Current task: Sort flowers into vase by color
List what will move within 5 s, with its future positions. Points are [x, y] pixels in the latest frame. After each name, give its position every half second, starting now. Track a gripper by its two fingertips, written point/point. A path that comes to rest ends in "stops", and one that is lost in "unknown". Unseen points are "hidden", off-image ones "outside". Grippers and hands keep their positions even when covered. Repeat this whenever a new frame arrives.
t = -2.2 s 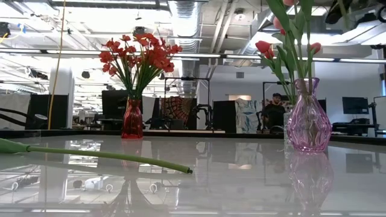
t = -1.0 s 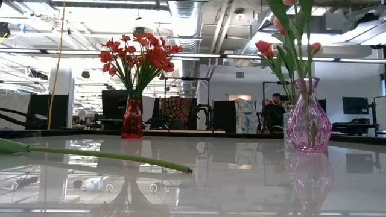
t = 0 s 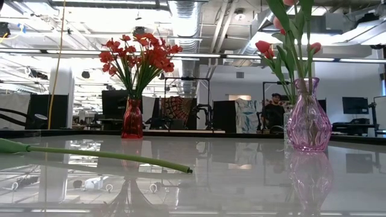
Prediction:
pink tulip: hidden hidden hidden [234, 11] [260, 8] [265, 12] [269, 15] [269, 17] [270, 18] [270, 19] [274, 27]
robot's left gripper: outside outside outside outside outside outside outside outside outside outside [276, 7]/[276, 6]

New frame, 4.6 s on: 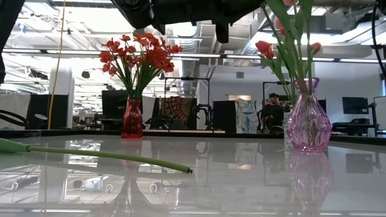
pink tulip: [30, 149] [30, 149] [30, 149] [30, 149] [30, 149] [30, 149] [30, 149] [30, 149] [30, 149] [32, 150] [52, 68]
pink tulip: [270, 19] [274, 28] [275, 29] [275, 29] [278, 31] [280, 33] stops
robot's left gripper: outside [276, 9]/[276, 8] [278, 12]/[278, 11] [278, 16]/[278, 15] [285, 30]/[287, 27] [280, 44]/[286, 28] [205, 54]/[202, 36] [107, 63]/[74, 37] [82, 128]/[31, 130] [50, 166]/[14, 174] [74, 98]/[74, 98]

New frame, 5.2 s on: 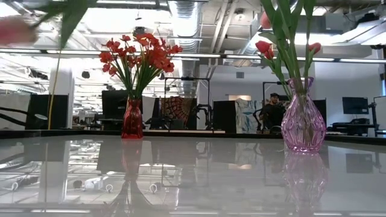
pink tulip: [65, 12] [132, 8] [182, 7] [197, 9] [199, 7] [178, 4] hidden hidden hidden hidden [338, 3]
robot's right gripper: outside outside outside/[301, 10] outside/[296, 13] outside outside outside outside outside outside outside

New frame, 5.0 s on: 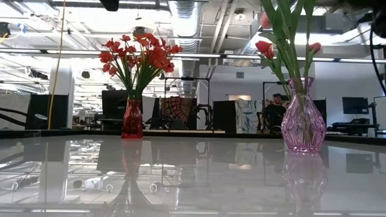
pink tulip: [338, 3] [324, 11] [329, 7] [325, 6] [308, 9] [301, 12] [294, 11] [292, 11] [291, 13] [289, 21] [288, 27]
robot's left gripper: outside outside outside outside outside outside [151, 2]/outside [151, 1]/outside [152, 1]/outside [150, 5]/outside [150, 5]/outside
robot's right gripper: outside [333, 30]/[333, 30] [333, 9]/[333, 9] [338, 26]/[338, 27] [322, 19]/[323, 20] [308, 32]/[308, 32] [297, 29]/[298, 30] [298, 28]/[298, 29] [295, 29]/[295, 29] [292, 41]/[292, 41] [291, 49]/[291, 50]

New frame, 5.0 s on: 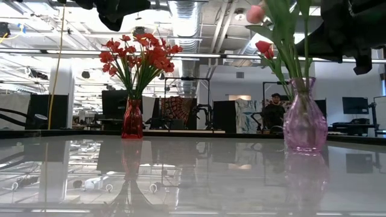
pink glass vase: [305, 118] [312, 118] [305, 120] [299, 123] [288, 126] [273, 131] stops
pink tulip: [288, 27] [281, 33] [254, 53] [227, 73] [206, 100] [188, 130] stops
pink tulip: [283, 34] [287, 33] [256, 51] [225, 70] [202, 98] [184, 133] stops
bunch of pink tulips: [290, 42] [294, 41] [262, 57] [231, 73] [207, 99] [188, 132] stops
robot's left gripper: [150, 5]/outside [150, 7]/outside [150, 7]/outside [150, 8]/outside [150, 8]/outside [140, 33]/[133, 20] [128, 39]/[119, 28] [124, 44]/[113, 33] [122, 43]/[109, 32] stops
robot's right gripper: [291, 49]/[291, 50] [291, 49]/[292, 50] [296, 35]/[300, 39] [301, 36]/[305, 43] [303, 65]/[306, 70] [275, 69]/[278, 79] [245, 89]/[250, 98] [232, 119]/[240, 119] [242, 124]/[250, 122] [242, 134]/[250, 130] [249, 147]/[255, 141]

